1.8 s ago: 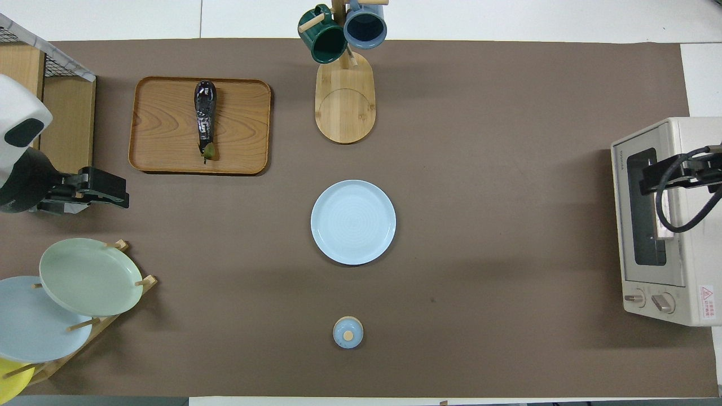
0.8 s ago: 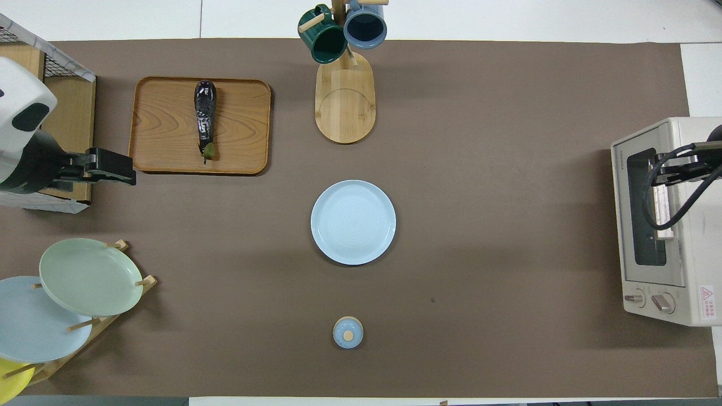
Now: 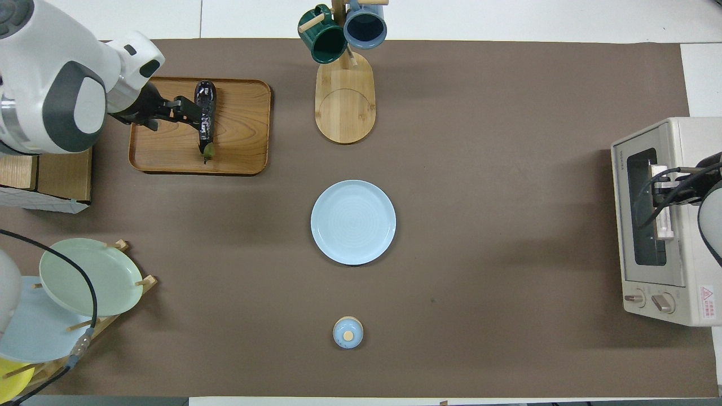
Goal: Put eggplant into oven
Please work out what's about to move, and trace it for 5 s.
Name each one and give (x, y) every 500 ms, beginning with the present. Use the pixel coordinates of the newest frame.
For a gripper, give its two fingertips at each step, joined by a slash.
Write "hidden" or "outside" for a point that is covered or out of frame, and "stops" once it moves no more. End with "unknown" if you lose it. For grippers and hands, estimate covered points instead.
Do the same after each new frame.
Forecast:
dark purple eggplant: (205, 120) (205, 120) (205, 120) (205, 119) (202, 120) (243, 147) (322, 196) (352, 226) stops
oven door with glass window: (649, 205) (649, 205) (648, 205) (634, 206) (609, 208) (593, 210) (588, 211) stops
robot's left gripper: (196, 123)/(155, 124) (216, 115)/(178, 111) (224, 123)/(188, 118) (217, 123)/(197, 120) (205, 120)/(192, 119) (242, 146)/(227, 147) (336, 193)/(322, 195) (357, 224)/(344, 225) (357, 228)/(343, 229) (325, 192)/(282, 197) (225, 146)/(177, 156)
robot's right gripper: (660, 200)/(660, 200) (665, 200)/(664, 200) (657, 202)/(657, 202) (646, 202)/(645, 202) (582, 204)/(582, 204) (553, 198)/(552, 198) (546, 200)/(545, 200) (537, 201)/(537, 201) (505, 205)/(500, 204) (513, 210)/(476, 207) (474, 200)/(433, 202)

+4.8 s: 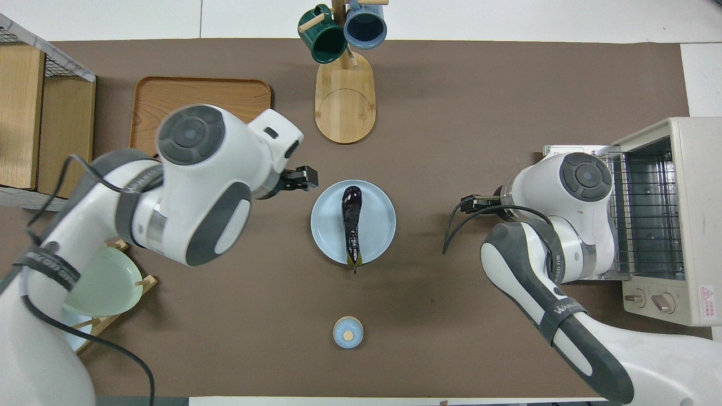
dark purple eggplant: (352, 226) (352, 226) hidden (352, 226) (354, 225) (366, 218) (408, 207) (486, 189) hidden hidden hidden
light blue plate: (353, 222) (353, 222) (353, 222) (353, 222) (355, 221) (366, 216) (408, 204) (487, 188) hidden (631, 211) (636, 210)
robot's left gripper: (259, 160)/(213, 168) (180, 153)/(128, 161) (151, 177)/(95, 183) (134, 192)/(73, 197) (139, 189)/(78, 193) (139, 183)/(78, 188) (140, 182)/(79, 186) (139, 179)/(79, 184) (140, 179)/(80, 184) (139, 180)/(78, 185) (135, 179)/(73, 184)
robot's right gripper: (497, 203)/(457, 203) (423, 202)/(379, 202) (348, 205)/(306, 205) (331, 215)/(291, 217) (327, 218)/(301, 219) (320, 216)/(319, 216) (354, 213)/(353, 213) (429, 189)/(428, 189) (522, 204)/(521, 204) (590, 218)/(588, 218) (605, 219)/(604, 220)

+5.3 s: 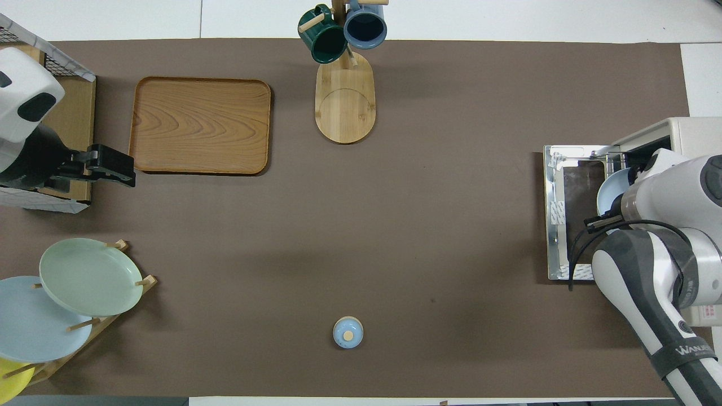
robot's right gripper: (603, 220)/(602, 221) (603, 220)/(602, 221) (608, 221)/(600, 223) (594, 216)/(583, 220) (537, 202)/(537, 202) (529, 206)/(528, 206) (528, 214)/(528, 214) (532, 214)/(532, 214) (535, 214)/(534, 214) (540, 213)/(539, 213) (541, 213)/(541, 213)

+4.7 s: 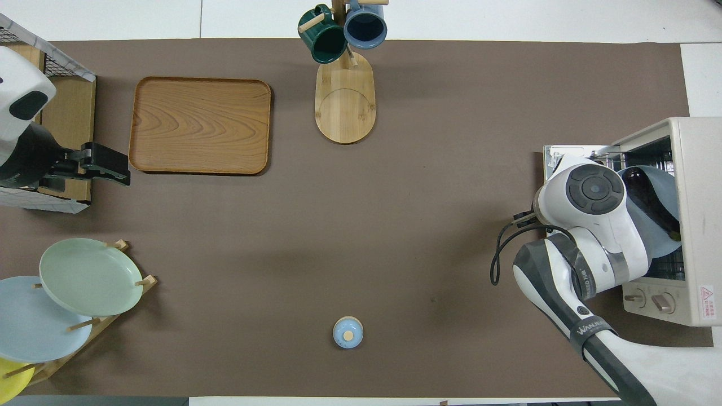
light blue plate: (646, 211) (646, 211) (646, 211) hidden hidden (681, 211) stops
oven door with glass window: (585, 212) (587, 211) (598, 209) (630, 206) (649, 205) stops
robot's right gripper: (541, 213)/(541, 213) (542, 213)/(542, 213) (557, 201)/(557, 202) (623, 187)/(623, 187) (655, 188)/(654, 188) (675, 170)/(674, 170) (676, 160)/(639, 171) (693, 170)/(631, 181) (701, 179)/(638, 190) (702, 184)/(639, 195) (705, 184)/(642, 195)

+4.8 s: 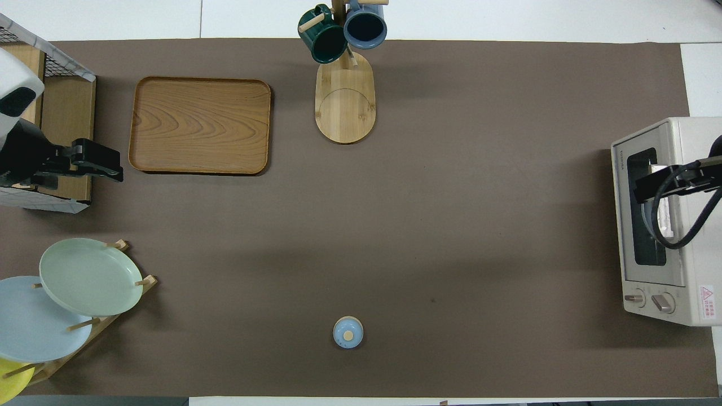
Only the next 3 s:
robot's right gripper: (705, 184)/(642, 195) (707, 184)/(644, 195) (719, 186)/(655, 194) stops

